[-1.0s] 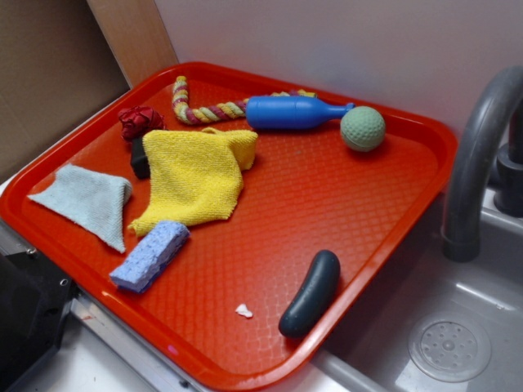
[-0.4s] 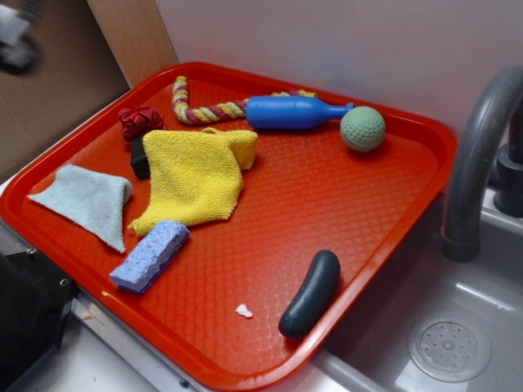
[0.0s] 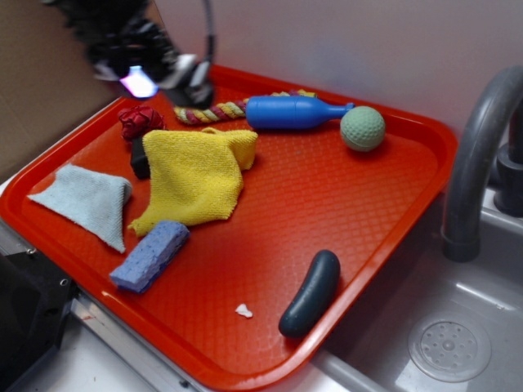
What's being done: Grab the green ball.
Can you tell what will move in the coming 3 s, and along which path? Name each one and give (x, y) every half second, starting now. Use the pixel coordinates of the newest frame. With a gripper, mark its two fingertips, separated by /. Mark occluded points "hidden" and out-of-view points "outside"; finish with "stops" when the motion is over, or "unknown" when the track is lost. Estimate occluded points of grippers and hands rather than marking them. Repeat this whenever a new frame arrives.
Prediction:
green dimpled ball: (363, 128) (363, 128) (363, 128) (362, 128) (357, 126) (329, 135) (232, 65)
blue plastic bottle: (293, 113) (293, 113) (293, 113) (292, 112) (286, 110) (280, 111) (279, 111)
robot's right gripper: (162, 91)/(205, 98) (244, 83)/(289, 79) (244, 83)/(290, 79) (333, 102)/(387, 113) (358, 119)/(404, 128) (339, 135)/(368, 142) (224, 61)/(245, 54)

